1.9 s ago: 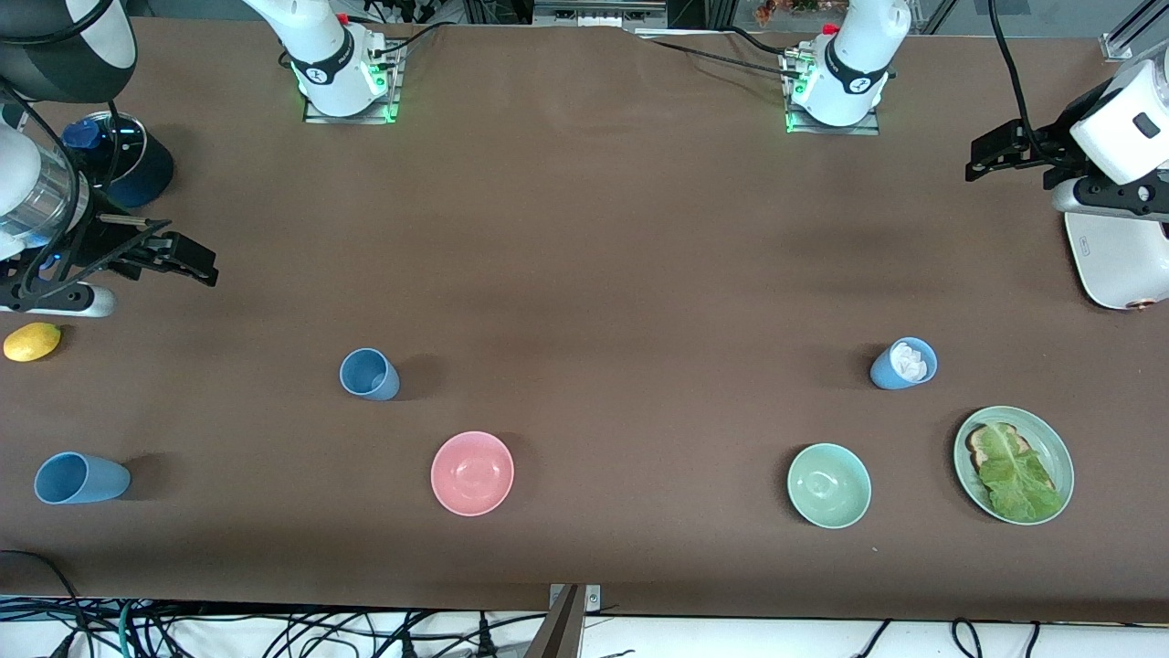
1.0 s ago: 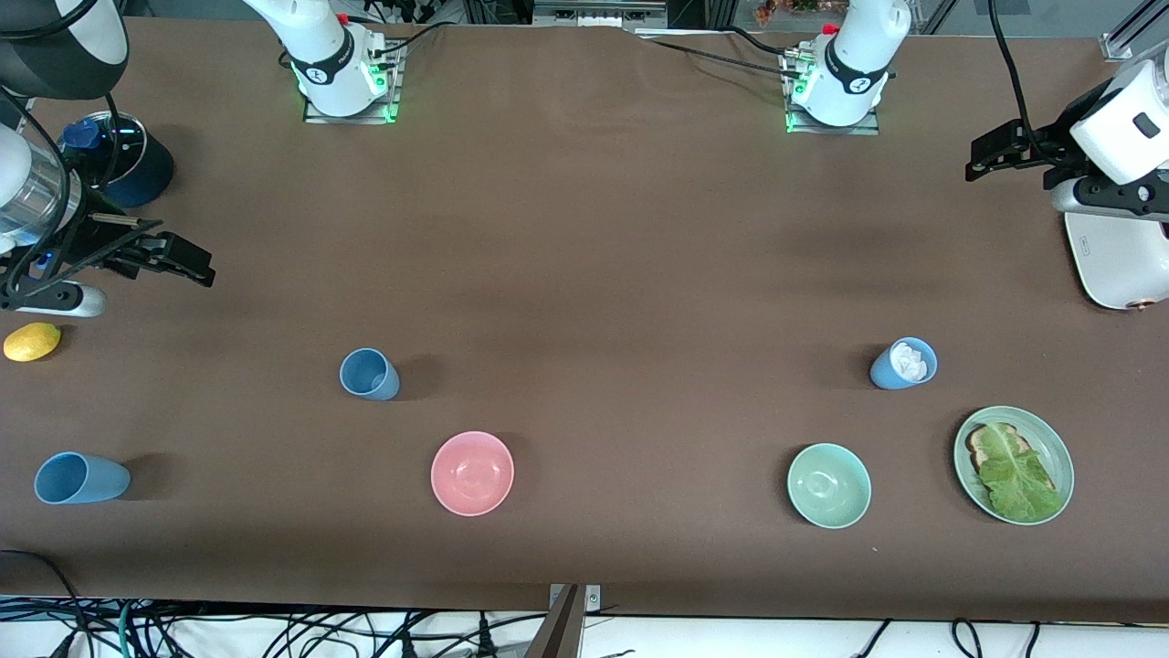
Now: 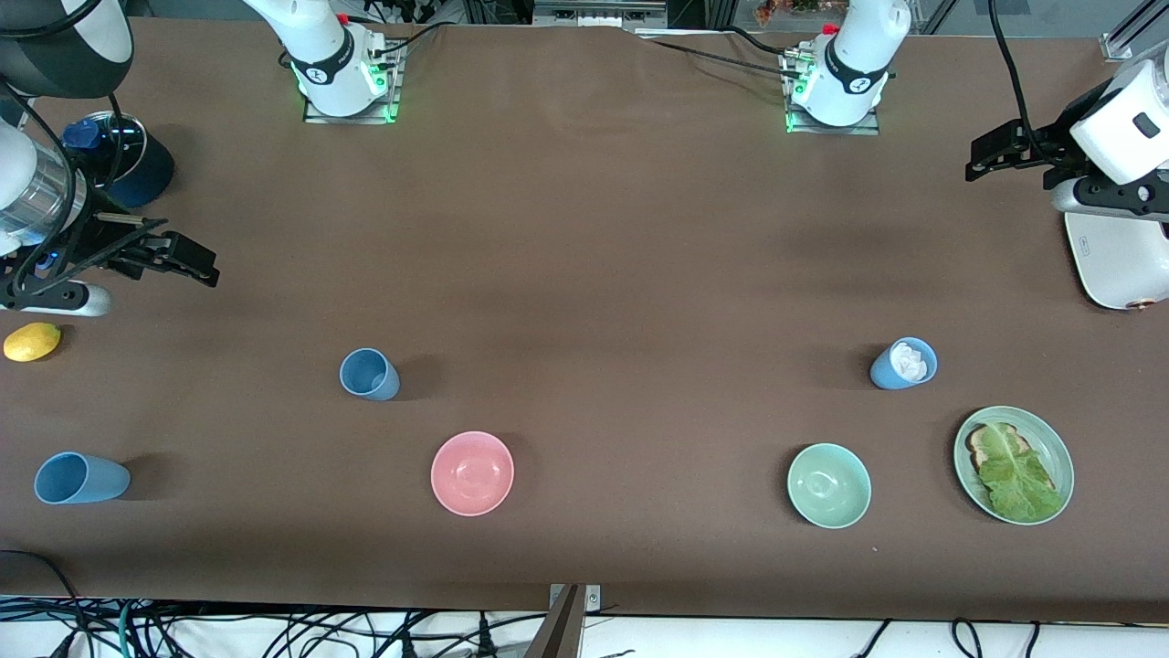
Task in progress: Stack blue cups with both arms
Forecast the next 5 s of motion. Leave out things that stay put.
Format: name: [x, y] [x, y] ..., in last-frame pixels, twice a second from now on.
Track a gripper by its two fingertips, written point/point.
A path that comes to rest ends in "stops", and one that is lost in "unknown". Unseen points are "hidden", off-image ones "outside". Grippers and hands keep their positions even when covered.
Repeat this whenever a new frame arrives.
robot's left gripper: [970, 173]/[1042, 180] [970, 173]/[1042, 180] [970, 173]/[1042, 180] [970, 173]/[1042, 180] [965, 193]/[1034, 201] [958, 213]/[1028, 222] [940, 269]/[1003, 275] [933, 317]/[991, 319] [944, 331]/[999, 335] [934, 340]/[987, 345] [923, 346]/[975, 351]

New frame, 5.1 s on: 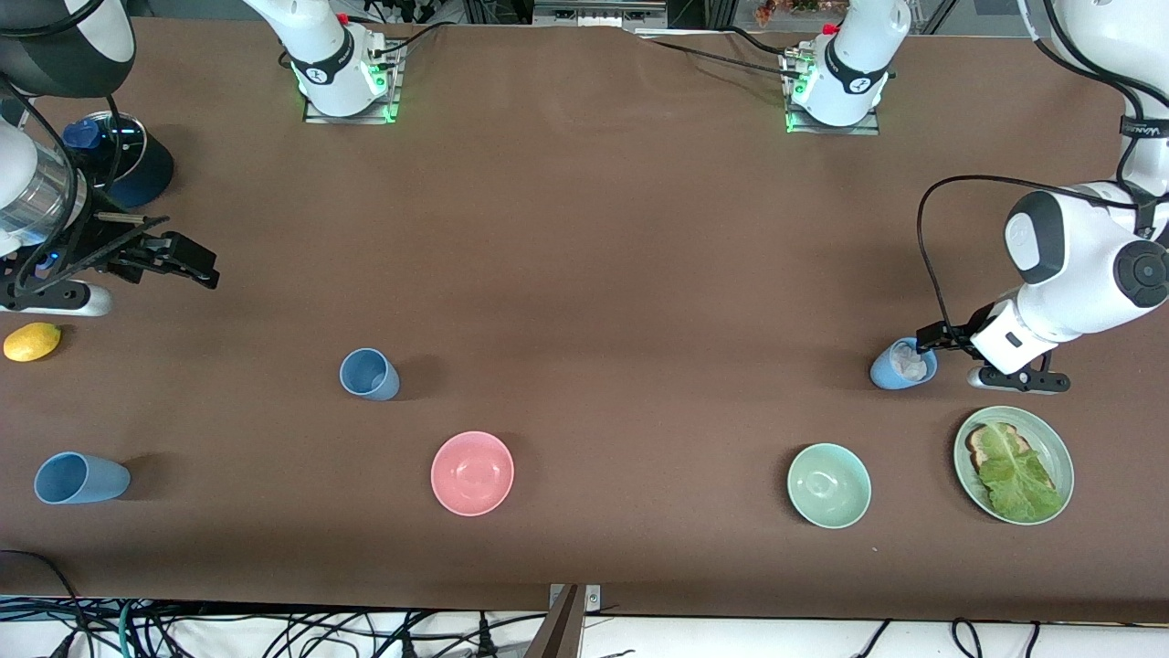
blue cup with white contents: [904, 364] [904, 364] [905, 364] [906, 364] [909, 360] [925, 347] [929, 334] [861, 323] [745, 296] [647, 281] [613, 297]
robot's left gripper: [921, 349]/[973, 354] [910, 357]/[960, 362] [906, 363]/[954, 367] [920, 367]/[934, 369] [925, 366]/[929, 366] [948, 349]/[951, 349] [967, 338]/[971, 338] [897, 332]/[901, 332] [765, 293]/[769, 293] [661, 270]/[664, 269] [626, 286]/[629, 284]

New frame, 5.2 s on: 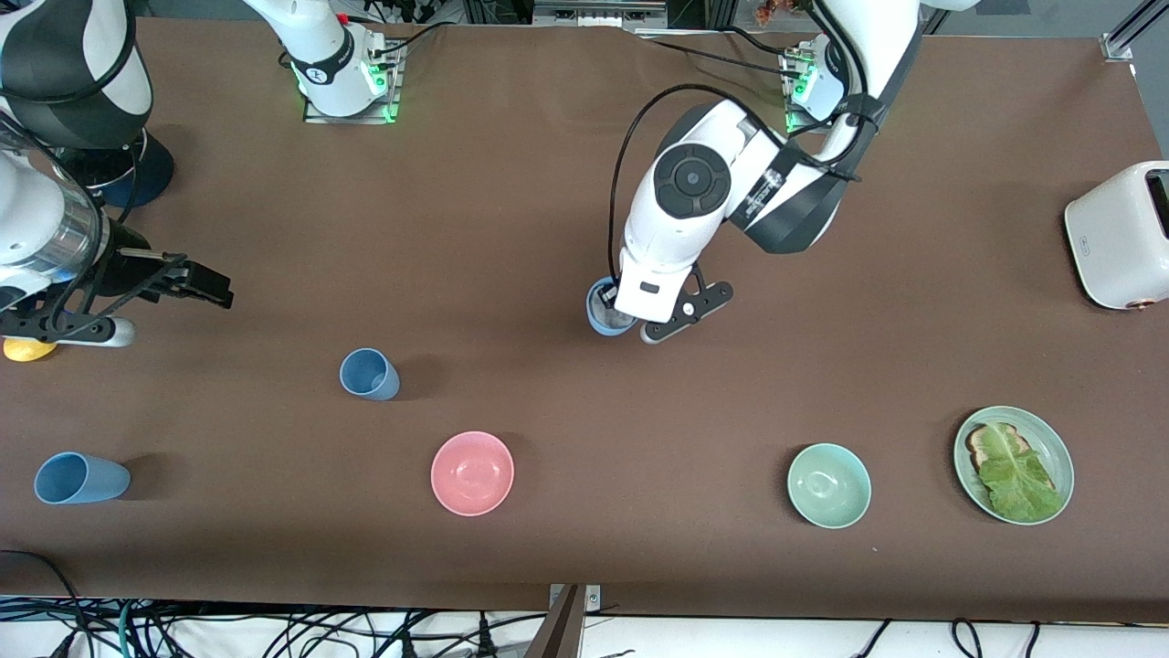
blue cup with white contents: [612, 307] [596, 327] [588, 338] [582, 345] stops
empty blue cup: [369, 375] [369, 375] [369, 375] [369, 375] [369, 375] [369, 375] [369, 375] [368, 371] [374, 357] [421, 328] [495, 320]
robot's left gripper: [630, 299]/[633, 297] [613, 317]/[615, 316] [602, 330]/[605, 328] [595, 335]/[598, 333] [589, 340]/[603, 331] [577, 352]/[619, 328] [582, 344]/[630, 324] [626, 294]/[685, 276] [709, 241]/[777, 221] [796, 254]/[858, 225] [918, 265]/[991, 253]
robot's right gripper: [162, 296]/[227, 302] [204, 314]/[268, 316] [220, 336]/[281, 336] [252, 350]/[309, 350] [288, 372]/[340, 371] [300, 373]/[351, 372] [313, 368]/[354, 367] [338, 369]/[345, 368] [347, 358]/[350, 358] [391, 327]/[394, 327] [474, 303]/[477, 303]

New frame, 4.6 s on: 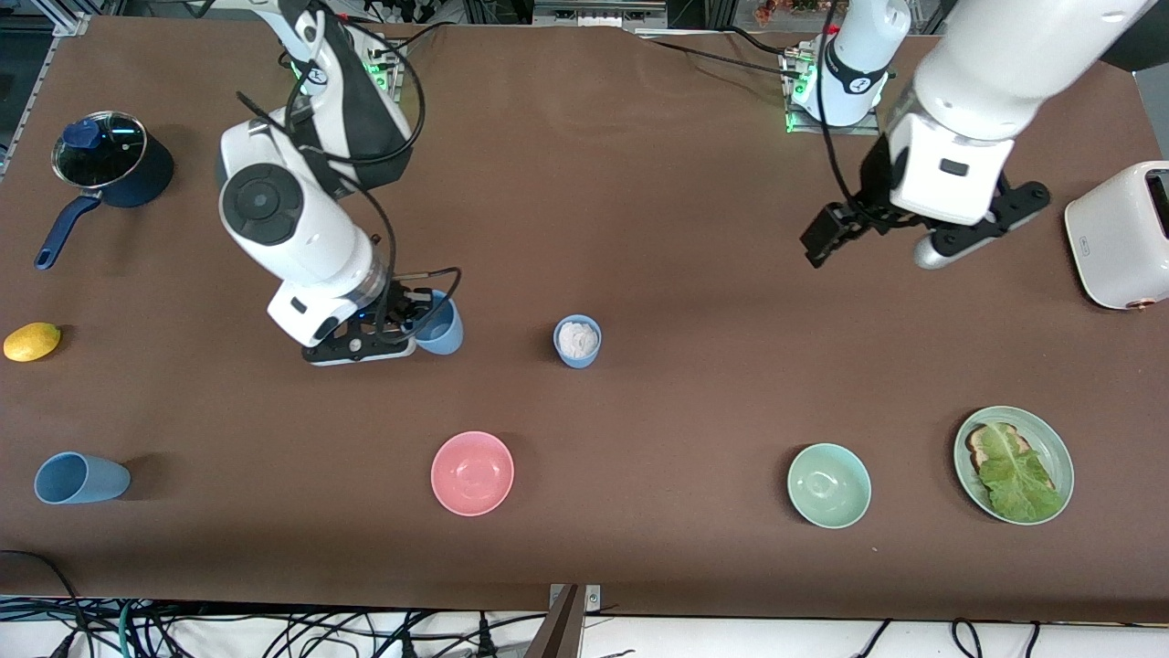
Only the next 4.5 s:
empty blue cup: [433, 322] [511, 319] [561, 320] [570, 324] [577, 327] stops
robot's left gripper: [814, 260]/[875, 230] [939, 264]/[1012, 253] [974, 255]/[1048, 246] [978, 204]/[1053, 200] [949, 173]/[1022, 172] [970, 177]/[1042, 177] [967, 175]/[1039, 177] [964, 181]/[1036, 182] [958, 178]/[1029, 180] [955, 181]/[1025, 183]
robot's right gripper: [404, 322]/[407, 322] [493, 302]/[496, 302] [539, 313]/[542, 314] [551, 311]/[554, 312] [549, 317]/[551, 317] [546, 318]/[554, 319] [483, 317]/[532, 327] [300, 287]/[366, 286] [152, 238]/[224, 227] [144, 230]/[217, 218]

